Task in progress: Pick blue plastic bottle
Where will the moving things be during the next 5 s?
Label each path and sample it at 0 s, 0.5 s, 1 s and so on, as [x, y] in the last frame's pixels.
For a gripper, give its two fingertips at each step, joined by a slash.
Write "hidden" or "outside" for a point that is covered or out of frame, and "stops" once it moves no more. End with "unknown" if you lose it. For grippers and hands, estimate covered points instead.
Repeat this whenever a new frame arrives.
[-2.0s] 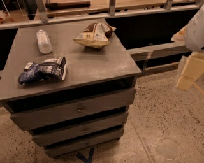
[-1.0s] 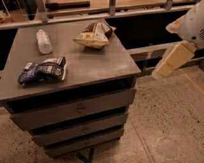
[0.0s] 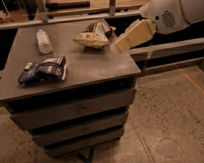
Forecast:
robot gripper with yellow fingers: [114, 51]/[113, 46] [108, 54]/[107, 49] [91, 62]/[91, 58] [76, 67]/[76, 62] [66, 67]/[67, 62] [60, 65]/[61, 61] [54, 64]/[55, 60] [52, 60]/[54, 56] [52, 53]/[55, 48] [46, 49]/[52, 41] [39, 48]/[50, 37]

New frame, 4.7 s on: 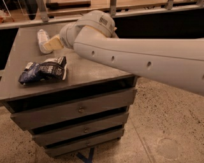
robot gripper with yellow fingers: [43, 48]/[52, 39] [37, 48]/[49, 36] [31, 48]/[47, 36] [26, 49]/[45, 37] [25, 51]/[45, 38] [26, 50]/[45, 38] [26, 50]/[45, 38] [26, 49]/[46, 37] [27, 47]/[46, 36] [30, 41]/[47, 36] [29, 39]/[46, 36]

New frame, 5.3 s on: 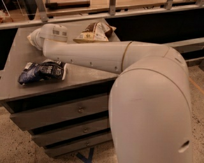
robot gripper with yellow fingers: [28, 38]/[46, 36] [33, 37]/[48, 34] [42, 35]/[53, 33] [48, 35]/[55, 32] [54, 37]/[52, 31] [44, 42]/[48, 33] [35, 47]/[44, 35] [33, 52]/[41, 38] stops

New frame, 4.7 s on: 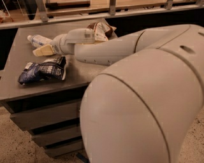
clear plastic bottle with blue and white label: [43, 44] [43, 44] [43, 44] [43, 43] [43, 42] [43, 41] [46, 37] [51, 33] [56, 30] [62, 32] [66, 33]
robot gripper with yellow fingers: [33, 53]/[40, 39] [34, 53]/[41, 38] [36, 52]/[42, 38] [40, 49]/[45, 39] [42, 46]/[46, 38] [44, 45]/[47, 37] [48, 41]/[51, 34] [53, 36]/[56, 30] [57, 34]/[61, 27] [64, 36]/[67, 29] [68, 37]/[71, 30]

